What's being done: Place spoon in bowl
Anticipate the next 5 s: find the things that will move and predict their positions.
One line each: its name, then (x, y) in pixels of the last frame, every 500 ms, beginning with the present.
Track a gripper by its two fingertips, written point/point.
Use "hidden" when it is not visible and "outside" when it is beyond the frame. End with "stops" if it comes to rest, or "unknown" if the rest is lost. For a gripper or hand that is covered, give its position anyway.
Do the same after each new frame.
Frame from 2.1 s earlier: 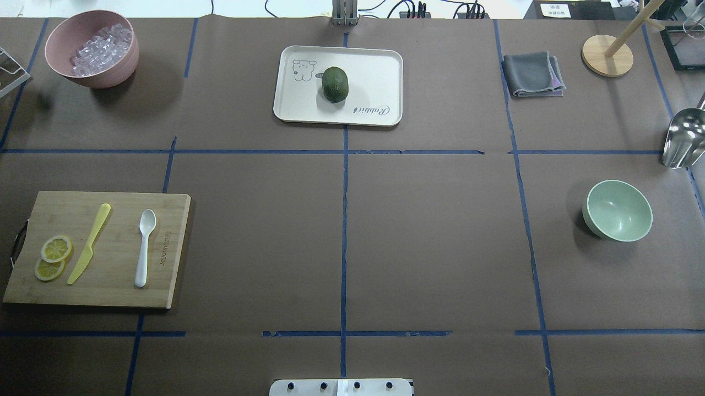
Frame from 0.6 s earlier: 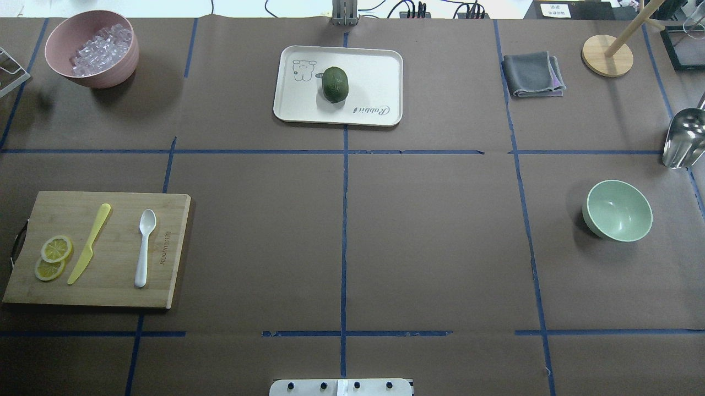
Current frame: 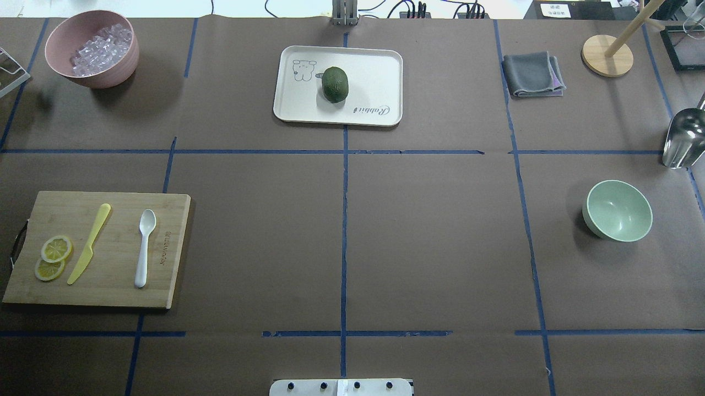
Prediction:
green bowl: (618, 211) (618, 211) (618, 211) (618, 211) (615, 211) (586, 195) (527, 190) (434, 210) (356, 226) (350, 227) (345, 228)
robot's right gripper: outside (695, 167)/outside (646, 200)/(683, 203) (633, 212)/(669, 215) (636, 212)/(646, 213) (623, 204)/(625, 204) (546, 184)/(548, 184) (448, 202)/(450, 203) (382, 232)/(384, 232) (370, 232)/(372, 232) (357, 227)/(383, 232)

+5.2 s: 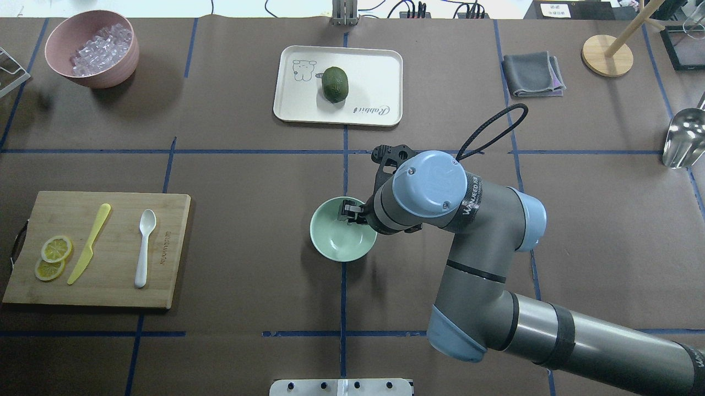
robot's left gripper: outside outside outside/(8, 158) (59, 202)/(106, 193) (105, 233)/(150, 226) (121, 237)/(163, 232) (124, 240)/(166, 235) (124, 242)/(166, 237) (124, 244)/(165, 238) (130, 245)/(163, 241) (144, 244)/(153, 243)
robot's right gripper: (353, 221)/(388, 227) (373, 201)/(417, 208) (422, 167)/(468, 168) (496, 142)/(541, 139) (552, 135)/(596, 129) (560, 137)/(605, 130) stops

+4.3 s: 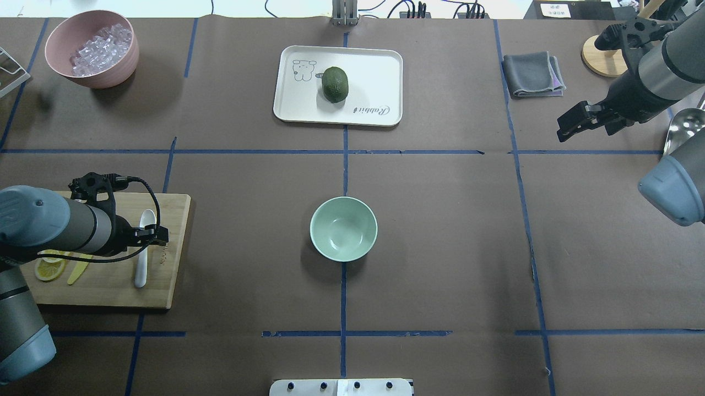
white plastic spoon: (144, 246) (146, 249) (147, 251) (182, 240) (256, 226) (335, 232) (355, 238) (348, 246) stops
robot's left gripper: (126, 245)/(166, 240) (140, 245)/(157, 242) (146, 248)/(153, 247) (172, 237)/(180, 236) (269, 220)/(276, 219) (352, 224)/(359, 222) (348, 227)/(355, 225) (341, 236)/(349, 234) (321, 242)/(359, 232) (241, 223)/(291, 220) (120, 170)/(169, 175)
robot's right gripper: (561, 138)/(605, 131) (561, 138)/(606, 131) (561, 137)/(605, 131) (564, 135)/(609, 128) (575, 138)/(620, 132) (576, 138)/(622, 133) (576, 137)/(622, 132) (576, 137)/(622, 132) (577, 137)/(622, 132) (611, 137)/(656, 131) (700, 146)/outside

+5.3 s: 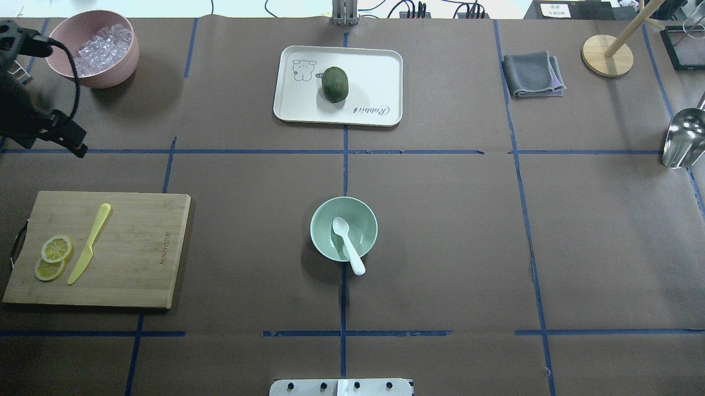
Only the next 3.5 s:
robot's left gripper: (34, 145)/(82, 153) outside outside outside outside stops

